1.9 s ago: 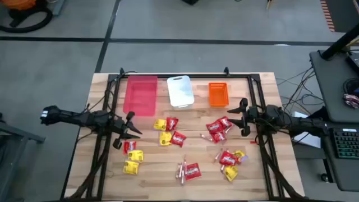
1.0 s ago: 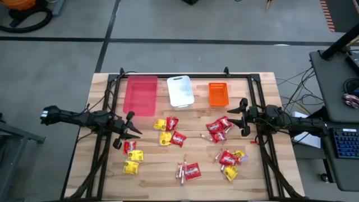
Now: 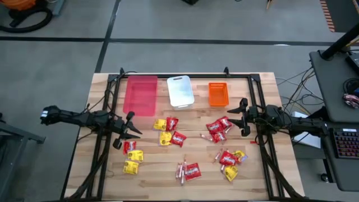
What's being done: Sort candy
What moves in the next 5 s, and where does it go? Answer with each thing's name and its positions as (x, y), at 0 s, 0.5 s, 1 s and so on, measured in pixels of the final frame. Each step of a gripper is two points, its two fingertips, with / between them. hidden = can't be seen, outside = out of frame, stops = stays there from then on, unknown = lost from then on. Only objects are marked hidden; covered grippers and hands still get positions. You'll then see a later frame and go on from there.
yellow candy packet: (135, 155) (135, 155) (135, 155) (135, 155) (135, 155) (135, 155) (135, 155) (135, 156) (135, 156) hidden (144, 95)
robot's left gripper: (142, 135)/(140, 138) (142, 135)/(140, 138) (131, 125)/(129, 128) (132, 115)/(131, 118) (150, 130)/(150, 133) (140, 150)/(141, 153) (138, 148)/(139, 155) (138, 149)/(139, 156) (139, 151)/(139, 152) (144, 151)/(144, 151) (145, 97)/(145, 97)
robot's right gripper: (226, 120)/(226, 113) (226, 120)/(226, 113) (226, 120)/(226, 113) (227, 114)/(226, 109) (227, 109)/(228, 105) (227, 110)/(227, 106) stops

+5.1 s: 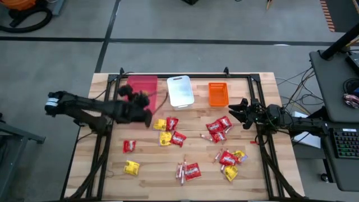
robot's left gripper: (141, 90)/(141, 90) (137, 81)/(137, 81) (140, 82)/(140, 82) (142, 86)/(144, 89) (148, 95)/(150, 98) (168, 117)/(169, 121) (167, 123)/(169, 127) (164, 130)/(165, 135) (161, 132)/(162, 136) stops
robot's right gripper: (227, 112)/(227, 108) (227, 110)/(227, 105) (227, 110)/(227, 105) (227, 110)/(227, 105) (226, 112)/(226, 108) (221, 118)/(223, 115) (228, 123)/(233, 120) (228, 130)/(229, 124) (218, 132)/(218, 126) (216, 132)/(216, 127) (216, 130)/(216, 130)

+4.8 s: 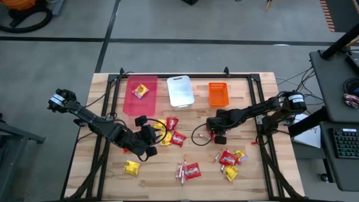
red candy packet: hidden hidden hidden (217, 89) (216, 89) (216, 89) hidden hidden (217, 97) stops
robot's left gripper: (160, 130)/(162, 134) (160, 130)/(162, 134) (160, 130)/(162, 134) (160, 130)/(162, 134) (160, 130)/(161, 134) (160, 130)/(161, 134) (160, 130)/(161, 134) (160, 132)/(161, 136) (158, 134)/(160, 140) (161, 137)/(162, 145) (162, 137)/(164, 145)
robot's right gripper: (216, 130)/(216, 129) (214, 127)/(214, 127) (212, 107)/(212, 107) (222, 92)/(222, 92) (220, 91)/(220, 91) (220, 91)/(220, 91) (219, 91)/(220, 89) (215, 93)/(217, 90) (210, 107)/(212, 103) (211, 122)/(211, 118) (207, 135)/(208, 131)

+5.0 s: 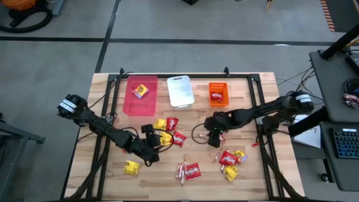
pink candy roll: (205, 137) hidden hidden hidden hidden hidden hidden (177, 90) stops
robot's left gripper: (162, 137)/(164, 145) (157, 133)/(159, 141) (154, 132)/(156, 140) (154, 133)/(156, 141) (153, 132)/(155, 140) (146, 124)/(148, 132) (141, 115)/(144, 122) (142, 116)/(145, 123) (142, 133)/(145, 139) (127, 145)/(132, 149) (126, 145)/(132, 149)
robot's right gripper: (207, 135)/(208, 131) (203, 138)/(204, 134) (201, 137)/(202, 133) (200, 138)/(201, 136) (194, 131)/(194, 131) (180, 98)/(180, 98) (179, 84)/(179, 84) (177, 86)/(177, 84) (180, 93)/(180, 89) (196, 117)/(195, 113) (197, 124)/(197, 119)

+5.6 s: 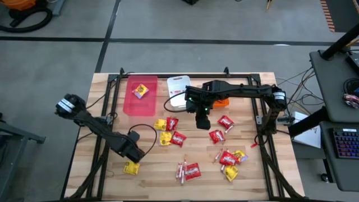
red candy packet: hidden hidden (165, 139) (168, 140) (170, 140) (178, 122) (194, 102) (213, 90) (216, 91) hidden (218, 91)
robot's left gripper: (130, 147)/(131, 149) (145, 143)/(146, 144) (160, 140)/(160, 140) (168, 140)/(168, 141) (169, 140)/(169, 141) (163, 133)/(164, 139) (155, 125)/(157, 133) (154, 125)/(156, 134) (155, 127)/(158, 135) (153, 132)/(155, 140) (160, 138)/(161, 146)
robot's right gripper: (197, 124)/(197, 119) (187, 133)/(185, 128) (169, 138)/(167, 132) (170, 143)/(167, 137) (170, 141)/(169, 140) (175, 123)/(174, 122) (196, 100)/(196, 99) (217, 88)/(217, 87) (215, 88)/(218, 85) (207, 99)/(210, 95) (208, 128)/(209, 123)

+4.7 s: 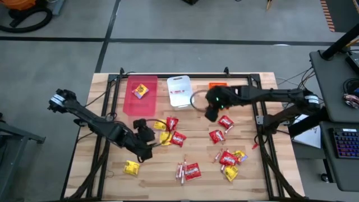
pink candy roll: (218, 156) (218, 156) hidden hidden hidden hidden hidden (179, 90) (180, 91) (180, 94) (180, 97)
robot's left gripper: (155, 134)/(157, 143) (164, 140)/(164, 149) (164, 141)/(164, 149) (161, 137)/(161, 146) (159, 132)/(160, 141) (159, 133)/(160, 142) (152, 130)/(154, 139) (148, 128)/(150, 137) (148, 128)/(150, 137) (149, 130)/(152, 138) (157, 136)/(159, 144)
robot's right gripper: (206, 109)/(208, 104) (211, 139)/(212, 134) (220, 156)/(219, 151) (220, 157)/(218, 152) (213, 155)/(213, 152) (205, 151)/(205, 149) (182, 111)/(181, 110) (177, 87)/(177, 85) (177, 91)/(178, 86) (179, 98)/(180, 92) (190, 122)/(190, 115)

